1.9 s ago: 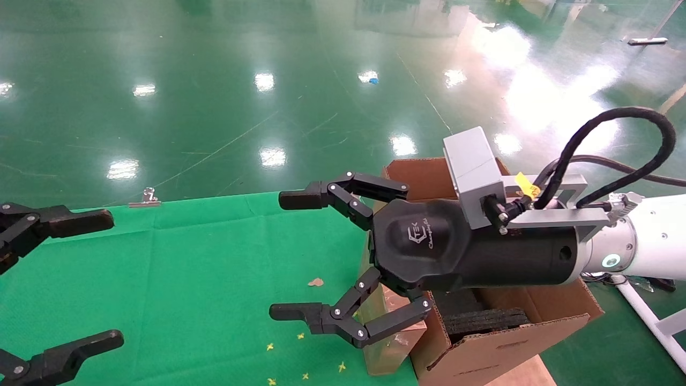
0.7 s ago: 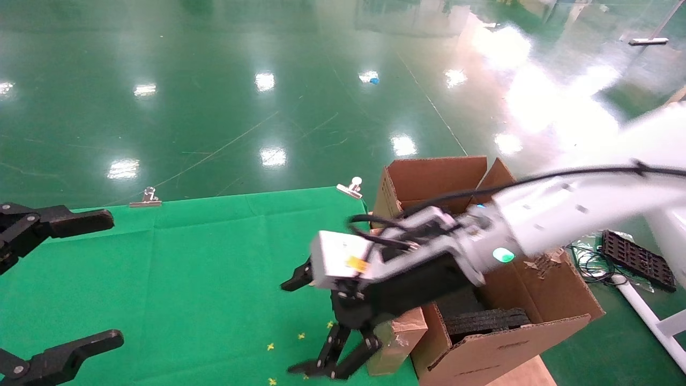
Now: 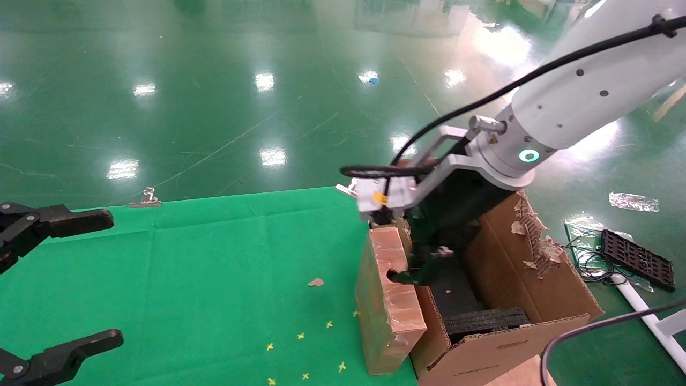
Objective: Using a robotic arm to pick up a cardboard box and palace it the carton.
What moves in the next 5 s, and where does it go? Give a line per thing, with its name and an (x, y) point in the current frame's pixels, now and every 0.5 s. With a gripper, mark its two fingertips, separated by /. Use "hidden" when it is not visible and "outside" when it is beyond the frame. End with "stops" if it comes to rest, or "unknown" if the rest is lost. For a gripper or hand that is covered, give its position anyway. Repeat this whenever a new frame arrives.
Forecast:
small taped cardboard box: (388, 300) (388, 300) (388, 300) (388, 300) (390, 300) (392, 300) (427, 249) (462, 199) (497, 148) (504, 196) (511, 244)
robot's left gripper: outside/(25, 271) outside/(25, 271) outside/(25, 271) outside/(25, 271) outside/(25, 271) outside/(26, 272) (41, 376)/(36, 278) (56, 344)/(53, 296) (60, 325)/(59, 312) (60, 324)/(59, 313) (57, 341)/(54, 299)
robot's right gripper: (384, 291)/(374, 240) (405, 309)/(393, 259) (407, 309)/(401, 260) (387, 291)/(412, 259) (375, 300)/(406, 279) (382, 312)/(411, 291) (387, 304)/(406, 289) (391, 190)/(400, 185) (485, 161)/(493, 159) (523, 220)/(531, 218) (518, 247)/(526, 246)

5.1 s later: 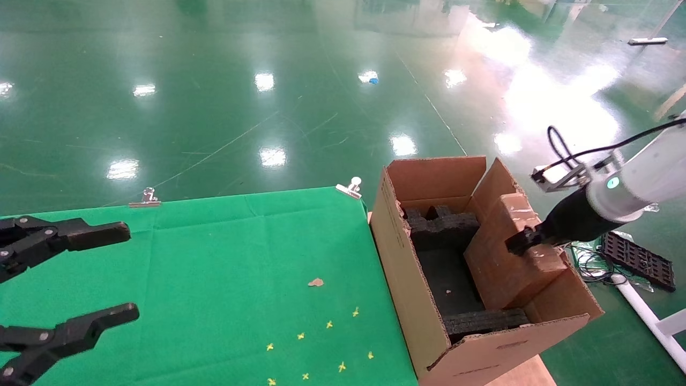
small taped cardboard box: (512, 254) (500, 265) (497, 267) (492, 272) (484, 277) (477, 283) stops
robot's left gripper: (55, 347)/(52, 294) (39, 379)/(34, 277) outside/(25, 272) stops
robot's right gripper: (514, 251)/(521, 249) (499, 271)/(506, 270) (497, 275)/(505, 274) (497, 270)/(511, 268) (494, 236)/(521, 230) (503, 149)/(538, 139) (463, 137)/(495, 125) (376, 175)/(400, 157) (319, 208)/(337, 178) (289, 255)/(300, 198) (286, 324)/(288, 232)

